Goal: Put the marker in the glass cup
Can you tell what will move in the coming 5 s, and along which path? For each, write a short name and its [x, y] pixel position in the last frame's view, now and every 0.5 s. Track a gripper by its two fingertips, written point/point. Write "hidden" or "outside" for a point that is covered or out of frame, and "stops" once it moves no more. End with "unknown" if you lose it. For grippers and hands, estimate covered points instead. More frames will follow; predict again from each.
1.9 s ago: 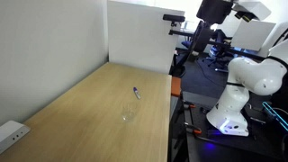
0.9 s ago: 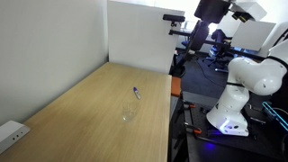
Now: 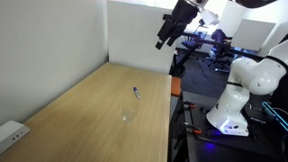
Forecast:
gripper: [168, 45]/[158, 48] [164, 47]/[152, 48] [163, 52]/[151, 52] [162, 55]/[149, 55] [159, 60]/[147, 60] [158, 68]/[146, 68] [156, 72]/[145, 73] [156, 72]/[145, 73] [153, 76]/[142, 77] [148, 80]/[137, 80] [145, 83]/[133, 83]

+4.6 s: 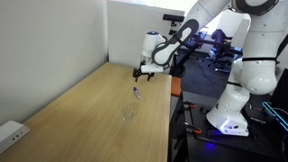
marker with blue cap: [137, 93] [137, 93] [137, 93] [137, 93] [137, 93] [137, 93] [135, 92] [132, 90] [127, 87] [125, 82] [122, 77]
gripper: [147, 80]/[136, 81] [144, 84]/[133, 84] [142, 87]/[131, 87] [142, 89]/[132, 89] [141, 90]/[133, 90] [138, 91]/[135, 91] [137, 90]/[134, 90] [133, 86]/[130, 86] [129, 85]/[125, 85] [126, 80]/[123, 80] [124, 74]/[121, 74]

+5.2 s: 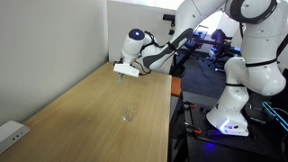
marker with blue cap: [121, 76] [119, 75] [119, 74] [119, 74] hidden hidden hidden hidden hidden hidden [133, 81]
gripper: [123, 73]/[120, 72] [122, 72]/[118, 71] [122, 72]/[119, 71] [122, 71]/[118, 70] [122, 74]/[119, 73] [124, 77]/[120, 75] [124, 77]/[121, 76] [125, 74]/[121, 73] [129, 74]/[125, 73] [133, 76]/[128, 75] [136, 81]/[132, 80]

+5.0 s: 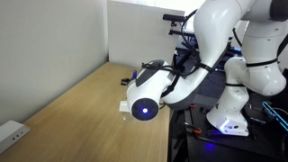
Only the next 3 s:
marker with blue cap: [133, 81] [133, 87] [132, 92] hidden hidden hidden [130, 109]
gripper: [136, 81]/[132, 80] [136, 86]/[132, 86] [136, 92]/[131, 92] [134, 94]/[128, 94] [137, 94]/[123, 94] [133, 82]/[117, 79] [132, 67]/[115, 61]

